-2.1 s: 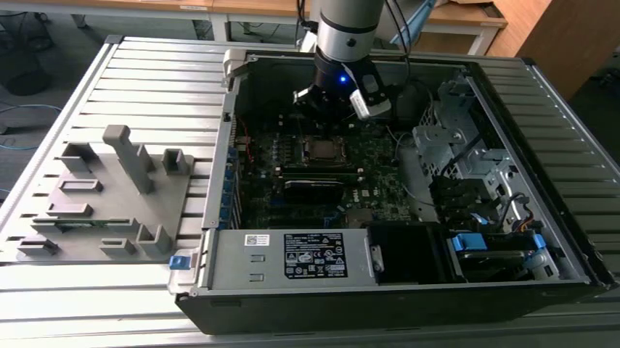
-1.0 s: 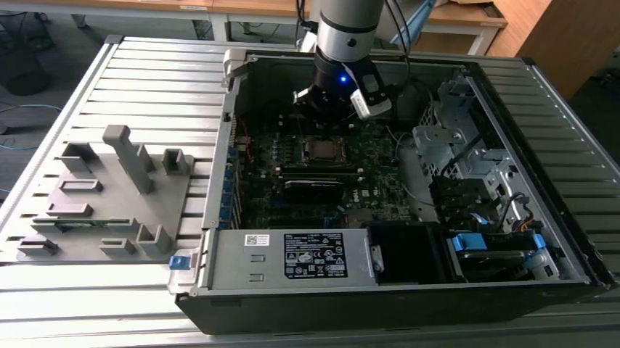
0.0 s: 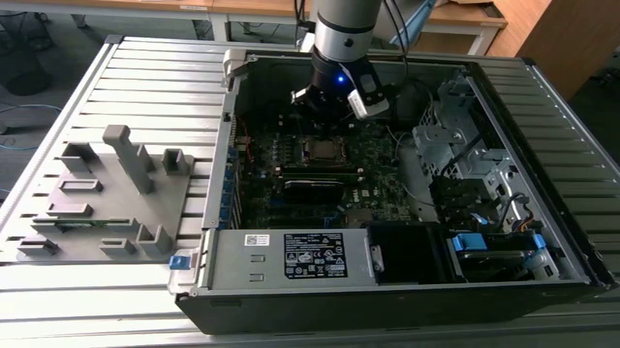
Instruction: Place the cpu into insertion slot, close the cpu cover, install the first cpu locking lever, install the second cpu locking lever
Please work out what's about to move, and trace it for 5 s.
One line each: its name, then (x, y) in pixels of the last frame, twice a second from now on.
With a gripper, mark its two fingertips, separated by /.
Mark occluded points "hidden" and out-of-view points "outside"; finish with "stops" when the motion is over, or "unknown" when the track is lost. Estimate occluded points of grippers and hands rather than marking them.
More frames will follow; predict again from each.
gripper: (327, 137)/(326, 137) (326, 138)/(325, 138) (326, 138)/(325, 138) (324, 140)/(324, 140) (322, 141)/(321, 141) (321, 141)/(321, 141) (319, 143)/(319, 143) (319, 144)/(319, 144) (317, 145)/(317, 145) (316, 146)/(316, 146) (311, 146)/(311, 146)

